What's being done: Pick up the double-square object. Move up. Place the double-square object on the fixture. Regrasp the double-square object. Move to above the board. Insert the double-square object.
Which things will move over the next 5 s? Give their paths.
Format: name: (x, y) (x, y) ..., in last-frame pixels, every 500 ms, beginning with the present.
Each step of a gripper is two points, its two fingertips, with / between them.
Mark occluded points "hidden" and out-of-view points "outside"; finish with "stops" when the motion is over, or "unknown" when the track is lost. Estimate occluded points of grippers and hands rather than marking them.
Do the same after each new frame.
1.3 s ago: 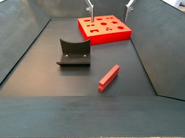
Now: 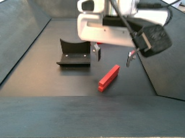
red double-square peg: (109, 78) (109, 78) (110, 78) (110, 78) (108, 78) (109, 72) (110, 61) (112, 46) (110, 30) (99, 20) (87, 16)
gripper: (100, 60)/(126, 65) (102, 67)/(125, 73) (106, 72)/(120, 76) (108, 72)/(118, 75) (107, 72)/(117, 75) (108, 65)/(118, 68) (108, 56)/(120, 59) (111, 42)/(123, 46) (110, 28)/(124, 30) (94, 17)/(107, 18) (82, 13)/(94, 14)

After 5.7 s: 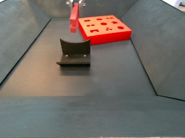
red double-square peg: (74, 18) (73, 18) (74, 19) (75, 28) (75, 43) (74, 48) stops
gripper: (70, 14)/(81, 15) (68, 13)/(79, 14) (69, 12)/(80, 13) (70, 21)/(81, 21) (70, 38)/(80, 38) (69, 42)/(79, 41) (62, 37)/(84, 37) (59, 21)/(83, 21) (58, 6)/(83, 5) (60, 4)/(84, 3) (60, 6)/(84, 3)

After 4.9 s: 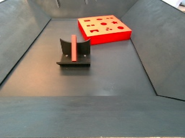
red double-square peg: (74, 48) (74, 48) (74, 48) (74, 48) (74, 48) (74, 48) (74, 48) (75, 48) (72, 39) hidden hidden
gripper: (60, 6)/(84, 3) (60, 6)/(85, 4) (60, 5)/(86, 3) (60, 4)/(86, 3) (61, 7)/(87, 5) (65, 27)/(88, 24) (66, 40)/(87, 38) (70, 47)/(82, 46) (67, 37)/(77, 36) (61, 19)/(72, 20) outside

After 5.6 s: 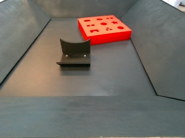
red double-square peg: hidden hidden hidden hidden hidden hidden (96, 1) (93, 4) (90, 6) (92, 9) (90, 13)
gripper: outside outside outside outside outside outside outside (92, 0)/(95, 3) (88, 2)/(90, 5) (91, 6)/(93, 8) (90, 10)/(92, 12)

